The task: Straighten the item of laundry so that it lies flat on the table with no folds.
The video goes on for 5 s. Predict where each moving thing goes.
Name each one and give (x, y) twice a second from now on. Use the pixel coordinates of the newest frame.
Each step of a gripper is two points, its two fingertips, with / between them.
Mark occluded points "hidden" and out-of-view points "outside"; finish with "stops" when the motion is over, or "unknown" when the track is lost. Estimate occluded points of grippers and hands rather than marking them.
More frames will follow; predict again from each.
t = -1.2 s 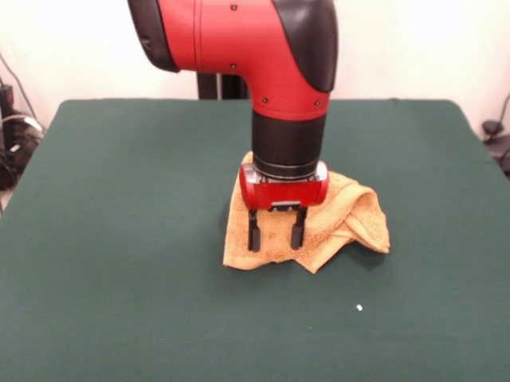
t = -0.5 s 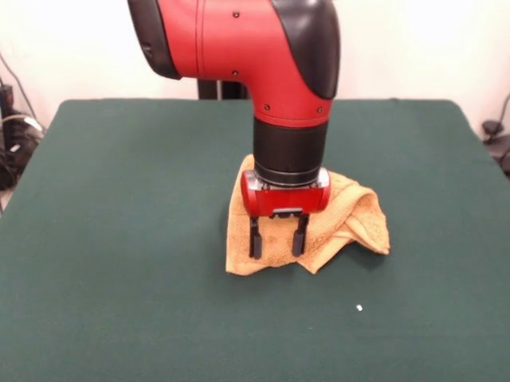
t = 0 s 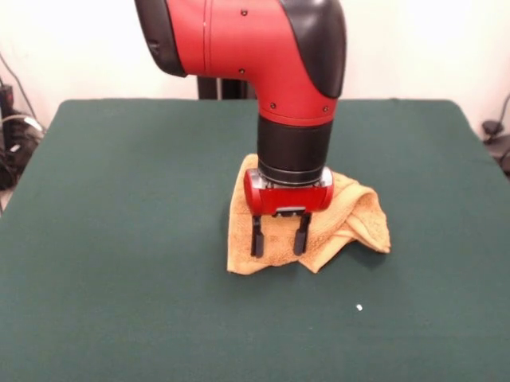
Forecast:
gripper: (301, 250)/(270, 252) (301, 250)/(270, 252) (289, 251)/(288, 251) (297, 249)/(297, 249) (298, 249)/(298, 249) (295, 216)/(295, 216) (293, 178)/(293, 178) (292, 173)/(291, 173) (307, 173)/(276, 174) (306, 176)/(275, 177) (288, 205)/(259, 206)

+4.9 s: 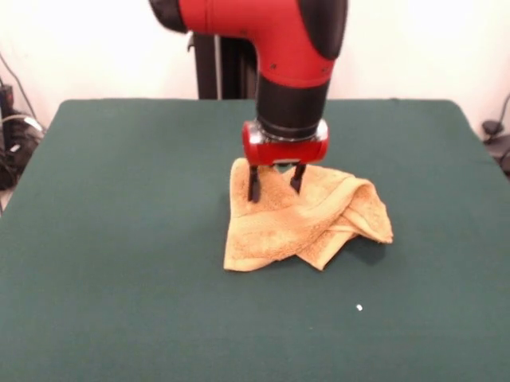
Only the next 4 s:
orange towel: (298, 213) (296, 219) (296, 220) (296, 220) (298, 216) (299, 196) (288, 165) (279, 147) (281, 135)
gripper: (294, 196)/(265, 198) (285, 213)/(257, 215) (286, 216)/(263, 217) (277, 217)/(275, 218) (278, 214)/(276, 214) (287, 174)/(284, 174) (284, 136)/(281, 136) (281, 116)/(278, 116) (282, 107)/(279, 107)

